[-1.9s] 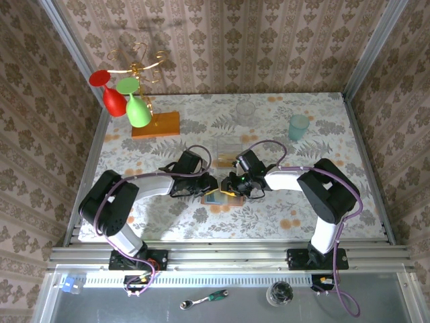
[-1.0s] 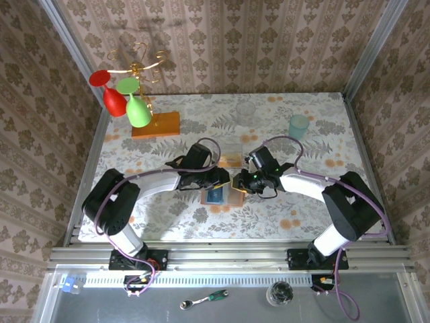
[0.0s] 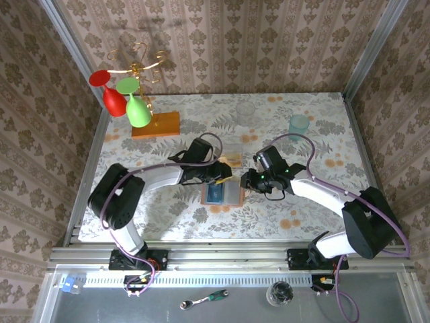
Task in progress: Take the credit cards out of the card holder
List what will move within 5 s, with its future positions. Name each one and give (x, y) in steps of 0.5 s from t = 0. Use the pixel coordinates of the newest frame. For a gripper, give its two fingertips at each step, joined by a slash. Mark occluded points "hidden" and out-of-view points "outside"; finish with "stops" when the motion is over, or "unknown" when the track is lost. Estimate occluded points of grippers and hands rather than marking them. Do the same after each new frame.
blue credit card: (214, 193) (215, 193) (215, 193) (216, 192) (217, 193) (217, 193) (218, 193) (220, 193) (221, 193) stops
robot's left gripper: (226, 178)/(232, 175) (202, 184)/(207, 181) (203, 190)/(208, 187) (206, 191)/(211, 188) stops
robot's right gripper: (241, 184)/(246, 186) (227, 182)/(232, 184) (223, 186)/(228, 187) (222, 186)/(226, 187) (221, 186)/(226, 187) (220, 186)/(223, 188) (220, 190)/(224, 191) (224, 190)/(228, 191) (222, 188)/(226, 189) (222, 192)/(226, 193) (225, 191)/(229, 192)

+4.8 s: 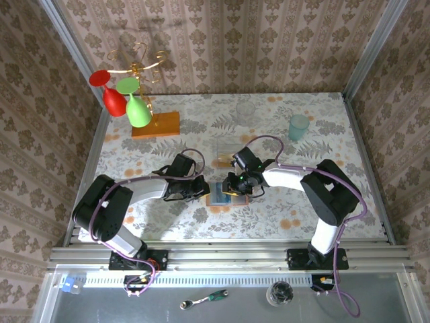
blue credit card: (224, 193) (224, 193) (225, 193) (225, 192) (224, 192) (224, 192) (230, 190) (237, 184) (239, 172) (240, 161) (241, 149)
robot's left gripper: (209, 193)/(210, 192) (211, 189)/(212, 188) (217, 191)/(217, 191) (216, 193)/(216, 193) (216, 193)/(216, 193) (216, 193)/(216, 193) (216, 193)/(216, 193) (216, 189)/(216, 189) (213, 187)/(214, 187) (208, 184)/(209, 184) (205, 184)/(205, 184)
robot's right gripper: (224, 191)/(228, 192) (224, 188)/(228, 189) (227, 187)/(232, 189) (226, 189)/(232, 190) (226, 189)/(230, 191) (226, 188)/(228, 189) (234, 186)/(235, 186) (240, 180)/(240, 180) (241, 171)/(241, 171) (242, 160)/(242, 160) (241, 147)/(241, 146)

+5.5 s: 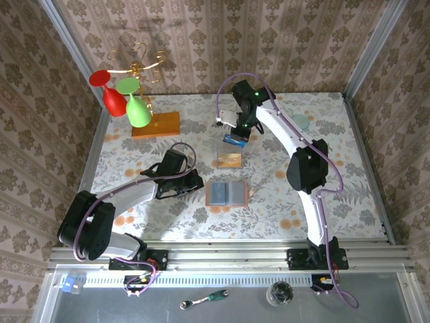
blue credit card: (234, 141) (230, 145) (230, 150) stops
robot's right gripper: (235, 138)/(235, 138) (229, 142)/(230, 142) (230, 146)/(231, 141) (230, 147)/(232, 138) (229, 153)/(231, 142) (230, 145)/(233, 135) (228, 134)/(232, 123) (229, 141)/(233, 130) (231, 142)/(235, 131) (226, 149)/(233, 142) (219, 171)/(226, 170)

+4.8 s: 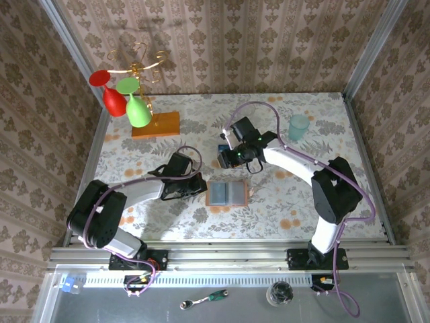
robot's left gripper: (206, 189)/(207, 189) (208, 190)/(209, 190) (207, 193)/(208, 193) (207, 193)/(207, 193) (207, 193)/(207, 193) (207, 193)/(207, 193) (205, 193)/(206, 193) (207, 187)/(211, 185) (214, 189)/(218, 187) (216, 190)/(220, 188) (226, 181)/(230, 179)
robot's right gripper: (221, 162)/(228, 159) (221, 185)/(228, 186) (218, 187)/(226, 189) (214, 189)/(221, 191) (218, 192)/(225, 194) (220, 192)/(227, 193) (222, 192)/(228, 193) (223, 192)/(228, 193) (224, 193)/(229, 194) (224, 193)/(229, 194) (233, 182)/(239, 184)

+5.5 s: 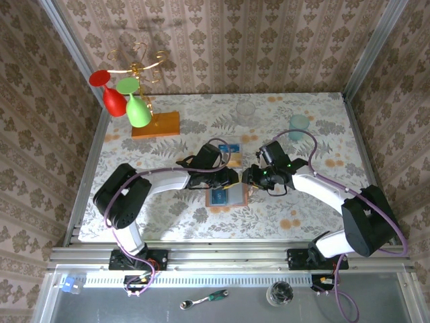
robot's left gripper: (234, 183)/(239, 181) (228, 187)/(233, 185) (215, 188)/(220, 186) (212, 190)/(213, 189) (212, 193)/(212, 193) stops
robot's right gripper: (243, 180)/(249, 183) (238, 184)/(244, 186) (225, 185)/(231, 187) (222, 188)/(228, 190) (220, 190)/(226, 191) (220, 191)/(225, 193) (223, 192)/(228, 193) (223, 190)/(228, 191) (219, 188)/(224, 189) (222, 190)/(227, 191) (224, 189)/(230, 190)

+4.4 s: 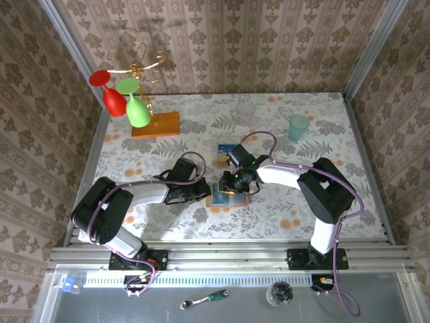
blue credit card: (220, 194) (222, 194) (222, 194) (223, 194) (224, 194) (224, 194) (224, 194) (224, 194) (224, 193) (226, 192) (231, 190)
robot's right gripper: (221, 190)/(226, 191) (224, 190)/(229, 190) (222, 188)/(228, 189) (221, 191)/(226, 192) (222, 191)/(228, 191) (225, 191)/(230, 192) (227, 191)/(232, 192) (226, 190)/(231, 192) (226, 190)/(228, 191) (230, 188)/(231, 189) (237, 186)/(238, 186)

